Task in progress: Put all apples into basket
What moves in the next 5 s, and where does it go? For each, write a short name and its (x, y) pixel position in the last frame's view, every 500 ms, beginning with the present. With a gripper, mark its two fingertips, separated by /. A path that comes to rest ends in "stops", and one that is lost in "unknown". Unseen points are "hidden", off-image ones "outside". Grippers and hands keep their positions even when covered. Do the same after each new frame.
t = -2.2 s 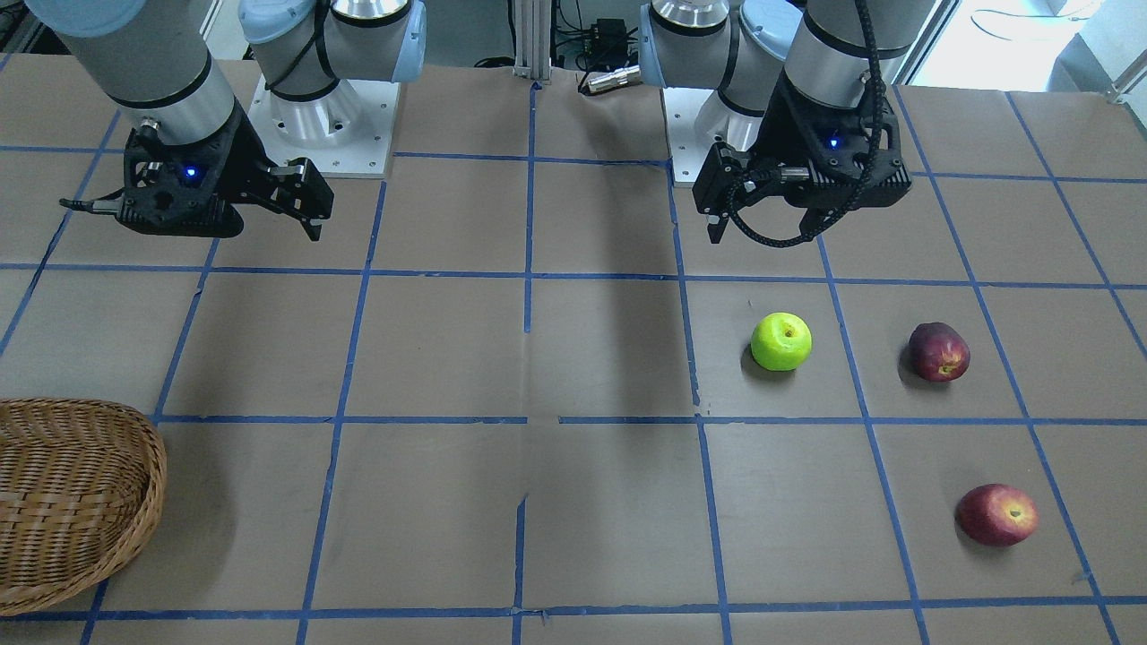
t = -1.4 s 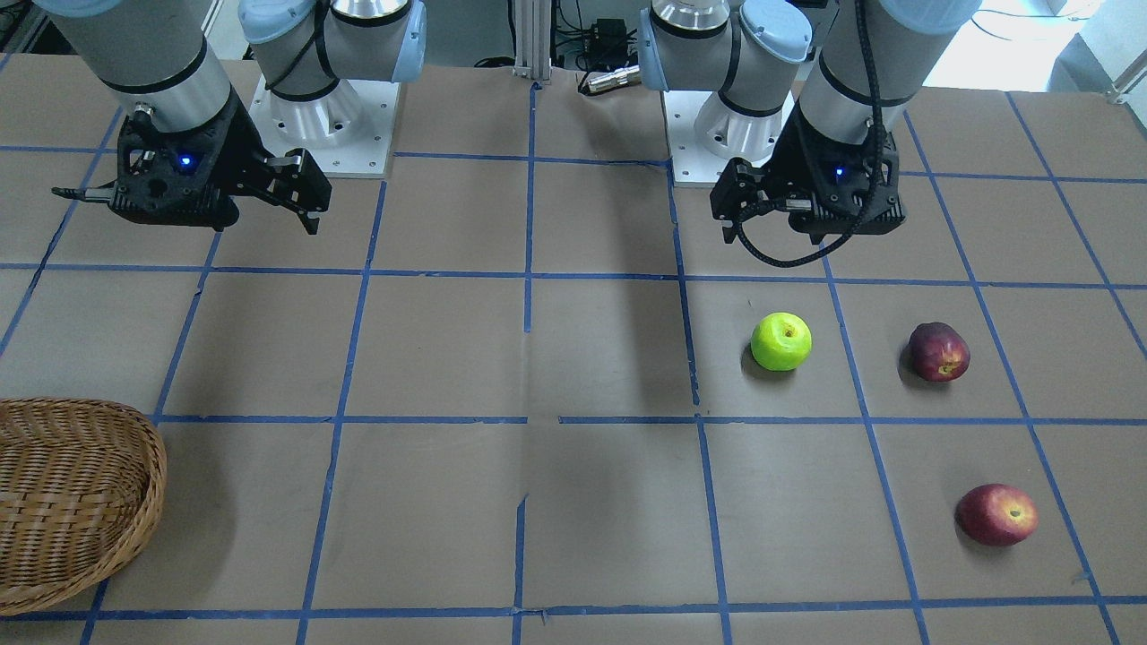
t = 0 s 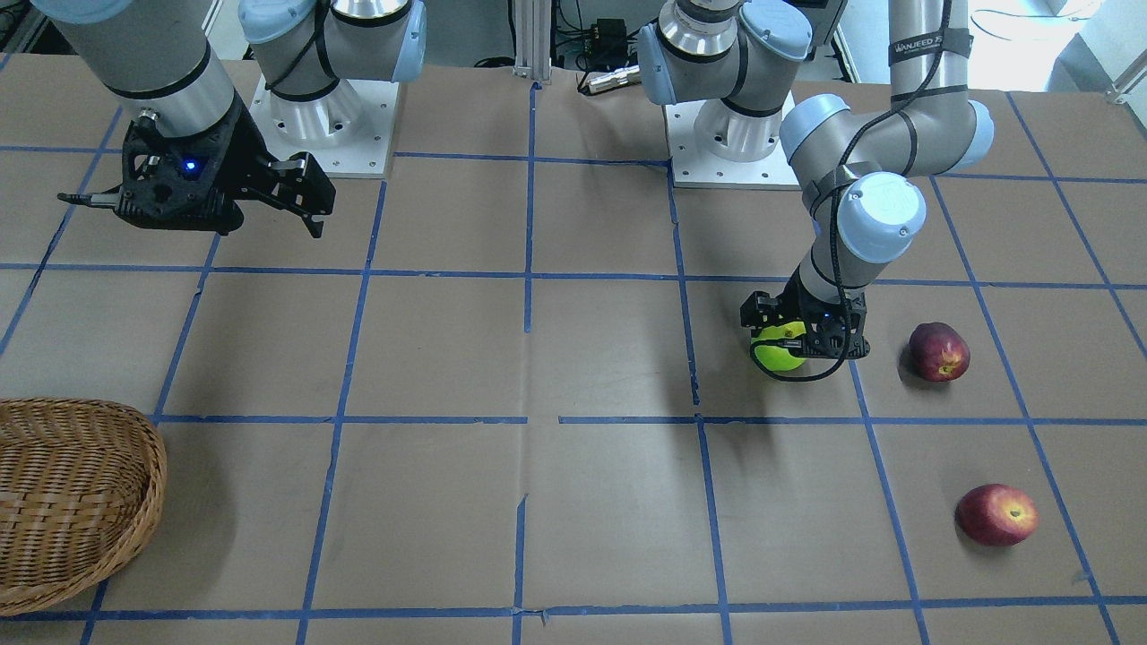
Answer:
green apple: (780, 342) (780, 358) (771, 374) (676, 387) (582, 400) (546, 411) (533, 415) stops
robot's left gripper: (814, 333)/(755, 331) (810, 341)/(754, 340) (798, 363)/(745, 370) (670, 374)/(617, 389) (574, 392)/(520, 407) (564, 395)/(500, 412) (651, 388)/(583, 399) (783, 354)/(712, 355) (899, 332)/(830, 324) (976, 345)/(910, 332) (981, 354)/(920, 340)
robot's right gripper: (320, 234)/(236, 232) (323, 236)/(240, 234) (321, 235)/(239, 233) (319, 237)/(236, 235) (322, 236)/(240, 234) (323, 236)/(241, 234) (340, 246)/(260, 245) (434, 322)/(359, 315) (509, 366)/(439, 351) (549, 402)/(482, 386) (561, 409)/(497, 396)

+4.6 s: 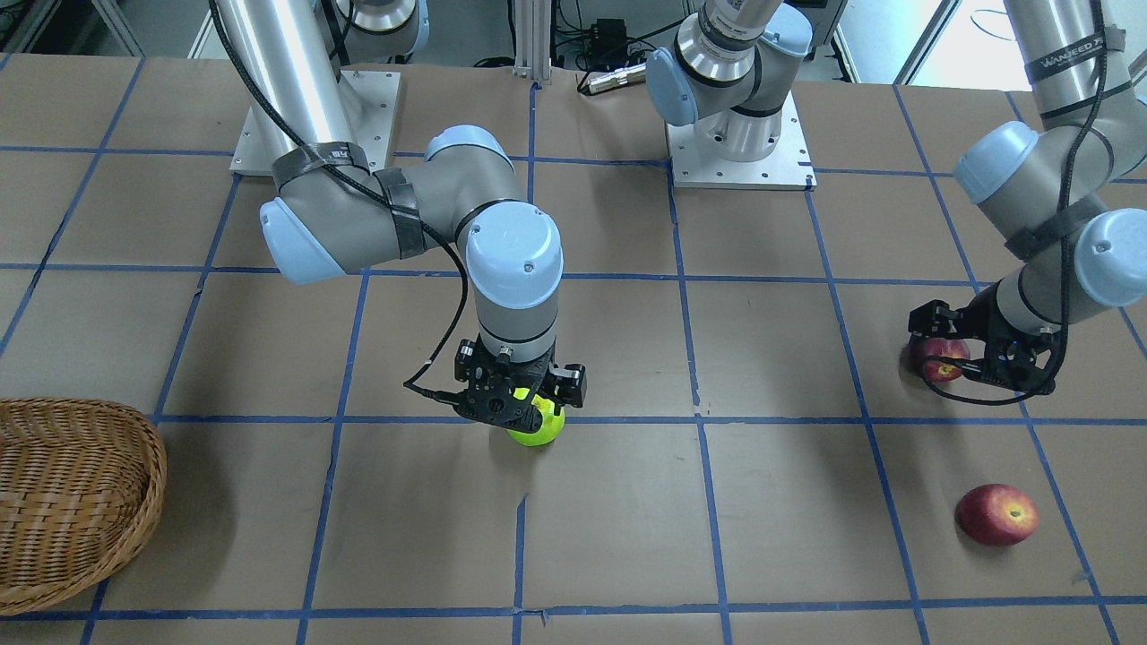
green apple: (534, 414) (534, 417) (533, 417) (532, 416) (524, 414) (490, 407) (356, 400) (137, 393) hidden hidden hidden
dark red apple: (937, 353) (937, 353) (918, 361) (897, 371) (863, 379) (772, 385) (678, 390) (582, 396) (541, 398) (532, 398) (523, 398)
robot's left gripper: (981, 351)/(916, 337) (976, 355)/(916, 341) (954, 357)/(900, 344) (946, 362)/(896, 352) (874, 377)/(821, 375) (787, 382)/(736, 390) (675, 378)/(624, 391) (569, 383)/(518, 398) (544, 380)/(488, 397) (606, 396)/(544, 413) (786, 411)/(714, 415)
robot's right gripper: (556, 406)/(490, 391) (561, 411)/(497, 398) (564, 413)/(501, 400) (571, 414)/(506, 402) (568, 412)/(504, 400) (547, 404)/(490, 396) (397, 377)/(329, 366) (131, 377)/(47, 373) outside outside outside

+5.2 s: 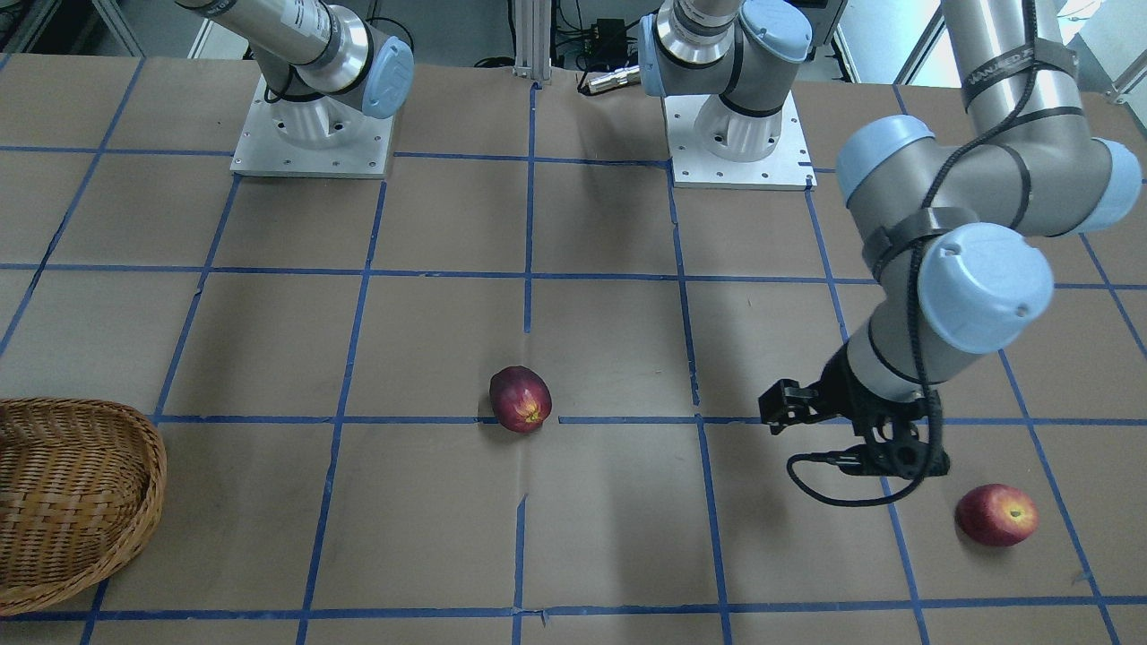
dark red apple: (520, 398) (520, 398) (520, 398) (520, 398) (520, 398) (520, 402) (521, 407) (474, 405) (370, 397) (267, 389) (112, 413)
red apple: (997, 514) (997, 514) (997, 514) (998, 514) (1002, 514) (990, 509) (926, 485) (828, 450) (734, 418) (640, 387) (569, 390)
robot's left gripper: (845, 426)/(771, 425) (975, 494)/(897, 480) (1035, 530)/(961, 511) (1046, 523)/(976, 504) (1034, 524)/(967, 507) (1023, 521)/(966, 506) (948, 489)/(892, 477) (850, 448)/(795, 444) (758, 401)/(703, 402) (676, 375)/(622, 381) (578, 390)/(525, 393)
robot's right gripper: outside (22, 432)/outside (293, 393)/(207, 389) (470, 362)/(392, 368) (538, 378)/(468, 391) (555, 384)/(489, 399) (554, 390)/(489, 403) (553, 393)/(490, 406) (541, 397)/(486, 407) (367, 388)/(300, 392) (98, 426)/(23, 430)

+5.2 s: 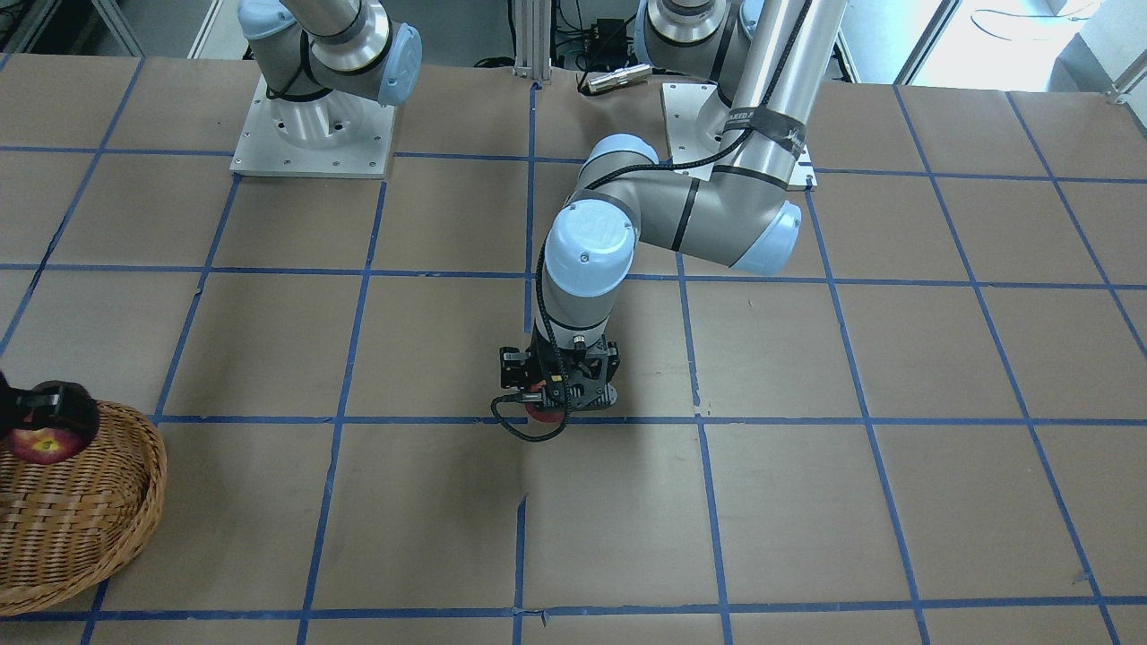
dark red apple: (48, 426) (37, 442) (25, 458) (16, 469) stops
red apple: (547, 396) (537, 398) (528, 400) (522, 401) (522, 401) (522, 401) (522, 401) (522, 401) (522, 401) (516, 406) (478, 417)
robot's left gripper: (562, 393)/(510, 395) (554, 396)/(489, 396) (603, 354)/(532, 347) (732, 256)/(656, 245) (800, 221)/(719, 219) (810, 221)/(726, 220) (810, 223)/(725, 220) (810, 219)/(726, 216) (809, 226)/(726, 224) stops
robot's right gripper: (45, 448)/outside (38, 473)/outside (39, 473)/outside (35, 444)/outside (205, 406)/(125, 398) (408, 390)/(334, 372) (517, 392)/(449, 372) (548, 399)/(484, 380) (555, 399)/(494, 382) (550, 405)/(495, 388) (525, 416)/(476, 398)

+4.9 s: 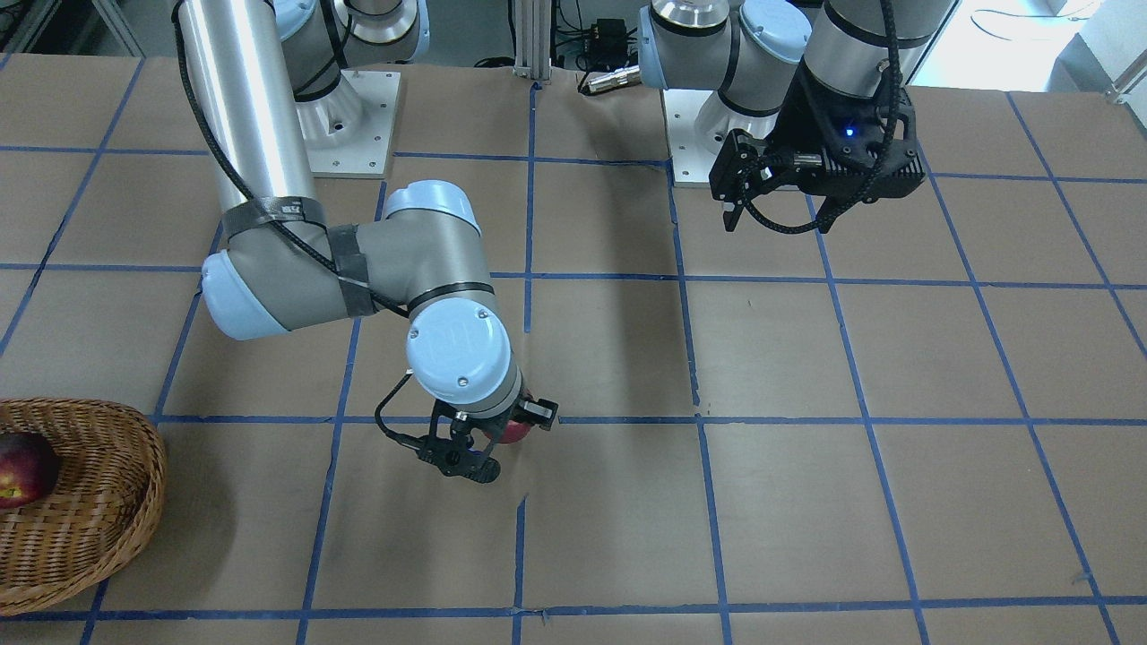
red apple: (507, 414) (346, 430) (184, 447) (68, 462) (73, 473) (77, 481) stops
robot's right gripper: (534, 414)/(486, 396) (372, 416)/(317, 393) (149, 428)/(84, 417) (100, 468)/(37, 461) (111, 481)/(50, 473) (109, 469)/(27, 460) (176, 396)/(82, 397) (269, 296)/(172, 295) (324, 218)/(236, 215) (330, 201)/(244, 199) (318, 199)/(229, 196)

